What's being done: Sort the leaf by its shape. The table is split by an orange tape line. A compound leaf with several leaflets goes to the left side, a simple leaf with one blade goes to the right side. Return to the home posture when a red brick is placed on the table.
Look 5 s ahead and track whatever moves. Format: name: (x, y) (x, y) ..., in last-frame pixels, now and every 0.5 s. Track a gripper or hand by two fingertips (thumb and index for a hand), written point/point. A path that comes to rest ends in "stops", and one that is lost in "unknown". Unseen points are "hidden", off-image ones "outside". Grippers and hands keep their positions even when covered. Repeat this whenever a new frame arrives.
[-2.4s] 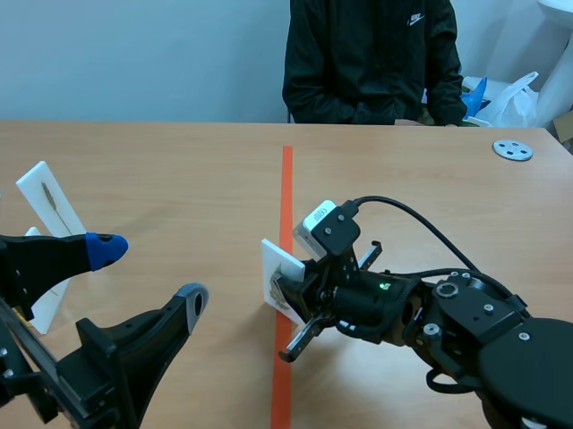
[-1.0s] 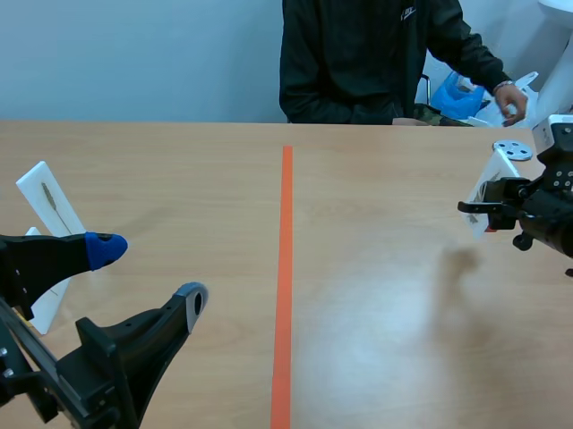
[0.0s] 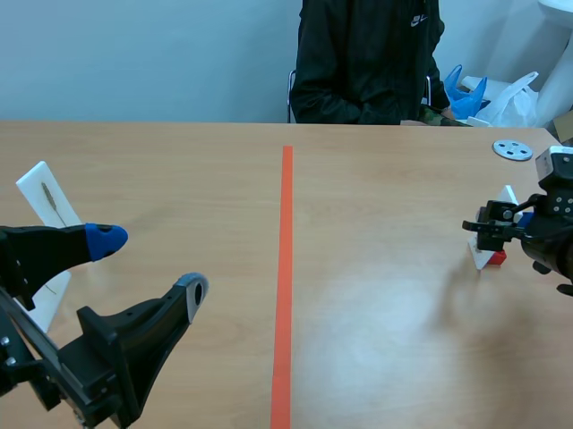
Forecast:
white oval-leaflet card with green stand: hidden (491, 77) (454, 69) (418, 67) (356, 119) (285, 272) (283, 279) stops
hand on the left: (423, 123)/(427, 128) (428, 121)/(433, 125) (422, 90)/(430, 96) (405, 74)/(418, 80) (344, 123)/(353, 141) (292, 248)/(274, 267) (326, 230)/(296, 241) (420, 113)/(415, 122) (418, 121)/(423, 126) stops
hand on the right: (445, 116)/(452, 122) (480, 82)/(486, 87) (464, 63)/(461, 70) (457, 98)/(458, 114) (448, 124)/(457, 126) (447, 124)/(457, 126) (444, 124)/(454, 126) (430, 124)/(437, 128) (421, 123)/(429, 128) stops
robot's right gripper: (472, 212)/(504, 214) (472, 173)/(523, 167) (436, 160)/(506, 135) (391, 233)/(463, 190) (380, 250)/(454, 209) (380, 249)/(454, 208) (381, 250)/(454, 209) (370, 261)/(441, 218) (328, 290)/(386, 245) (294, 312)/(340, 255) (261, 307)/(305, 251)

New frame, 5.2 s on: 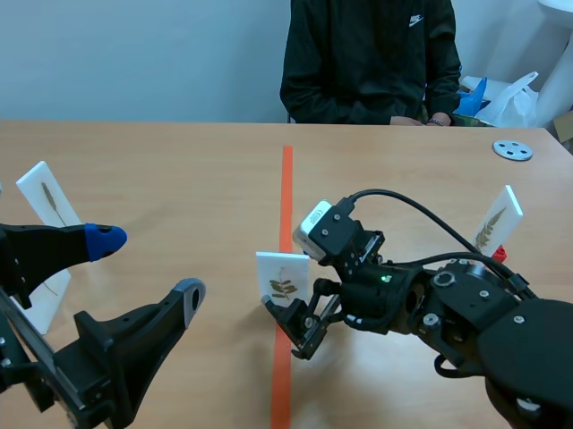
white oval-leaflet card with green stand: (283, 279) (282, 281) (289, 277) (340, 238) (462, 235) (514, 252) (511, 255) (500, 265) (493, 267) stops
red and green brick flower: hidden hidden hidden hidden hidden hidden hidden hidden hidden (489, 121) (468, 120)
hand on the right: (426, 125)/(433, 129) (429, 125)/(435, 129) (431, 125)/(437, 130) (432, 126)/(438, 130) (432, 126)/(438, 130) (432, 126)/(438, 130) (431, 122)/(442, 128) (468, 106)/(473, 113) outside (483, 120)/(498, 119) (464, 119)/(481, 121)
robot's right gripper: (263, 306)/(298, 259) (273, 296)/(284, 280) (277, 290)/(279, 286) (332, 245)/(335, 243) (450, 239)/(453, 238) (501, 253)/(505, 253) (501, 253)/(505, 254) (490, 263)/(494, 263) (476, 259)/(510, 260) (471, 223)/(532, 215) (435, 204)/(505, 178)

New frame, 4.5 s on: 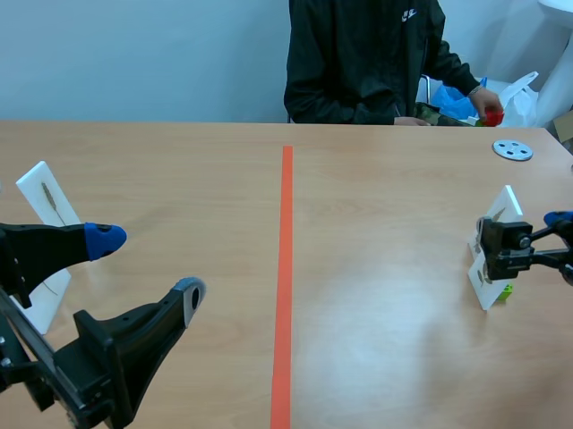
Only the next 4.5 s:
red and green brick flower: (489, 121) (468, 120) (447, 120) (427, 110) (345, 162) (296, 224) (293, 258) (291, 292) (290, 298) (290, 298)
hand on the left: (426, 122)/(430, 126) (425, 120)/(427, 126) (423, 118)/(424, 126) (412, 104)/(419, 119) (352, 148)/(337, 179) (322, 210)/(279, 244) (326, 250)/(270, 279) (331, 290)/(261, 313) (355, 233)/(307, 249) (383, 152)/(367, 161)
hand on the right: (483, 120)/(498, 119) (464, 119)/(481, 121) (444, 118)/(464, 123) (442, 107)/(454, 121) (451, 113)/(462, 122) (451, 124)/(470, 126) (452, 125)/(470, 126) (452, 125)/(471, 126) outside outside
robot's right gripper: (471, 223)/(532, 215) (435, 204)/(505, 178) (409, 246)/(484, 204) (408, 254)/(484, 211) (408, 247)/(484, 205) stops

